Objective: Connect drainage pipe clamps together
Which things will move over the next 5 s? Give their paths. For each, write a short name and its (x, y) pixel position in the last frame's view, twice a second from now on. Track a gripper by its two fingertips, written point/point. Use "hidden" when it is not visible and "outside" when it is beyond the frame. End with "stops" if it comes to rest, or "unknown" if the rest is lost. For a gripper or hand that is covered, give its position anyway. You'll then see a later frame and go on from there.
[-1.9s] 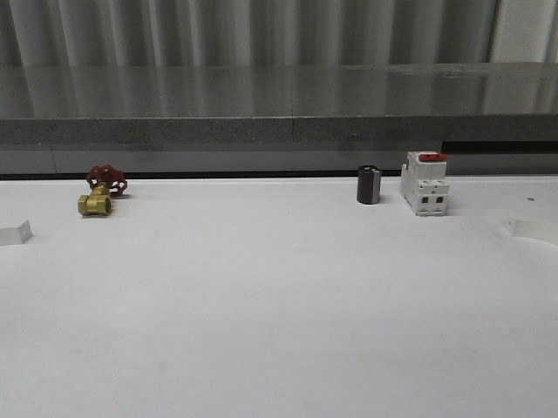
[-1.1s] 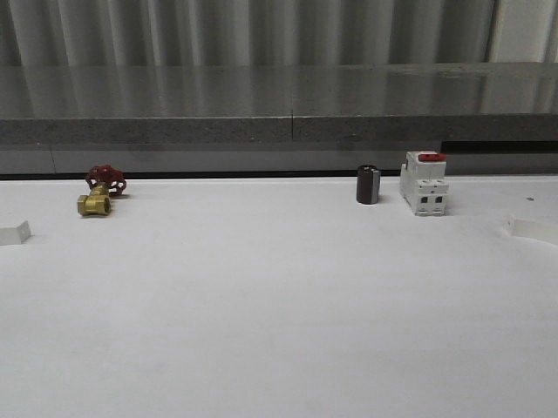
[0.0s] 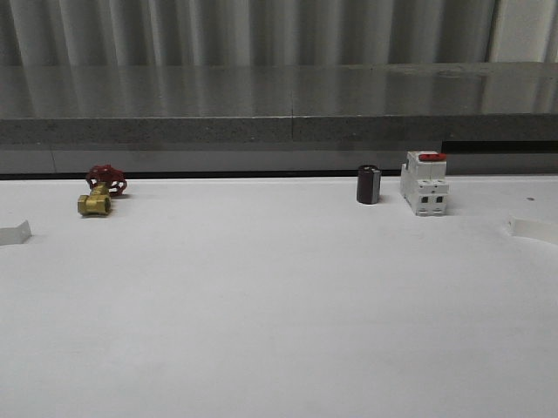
white half-ring pipe clamp: (12, 233) (12, 233) (12, 233) (12, 230) (27, 218) (157, 223) (246, 262) (261, 274) stops
robot's left gripper: outside outside outside outside outside (124, 220)/(140, 220) (224, 263)/(239, 263) (210, 254)/(254, 254) (179, 120)/(191, 120) outside outside

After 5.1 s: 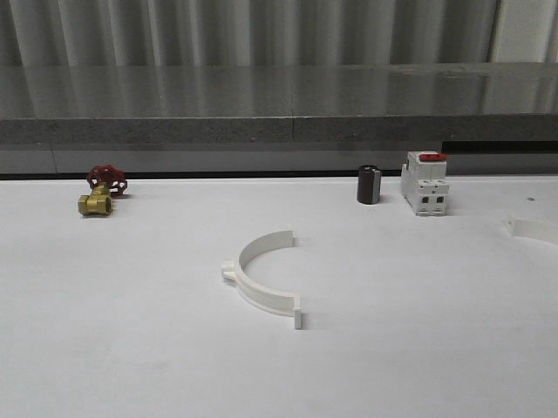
white half-ring pipe clamp: (537, 231) (537, 231) (537, 231) (537, 231) (537, 231) (537, 231) (536, 225) (507, 217) (435, 226) (378, 245) (352, 259)
robot's right gripper: outside outside outside outside outside outside outside outside (445, 238)/(468, 242) (395, 245)/(416, 248) (372, 265)/(393, 266)

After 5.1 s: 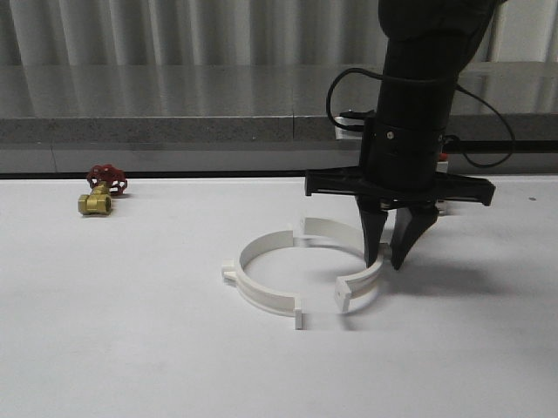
white half-ring pipe clamp: (347, 262) (336, 271) stops
robot's right gripper: (372, 264)/(393, 266) (359, 274)/(380, 277) (355, 278)/(377, 282) (333, 249)/(395, 255) (445, 198)/(445, 198) outside outside stops

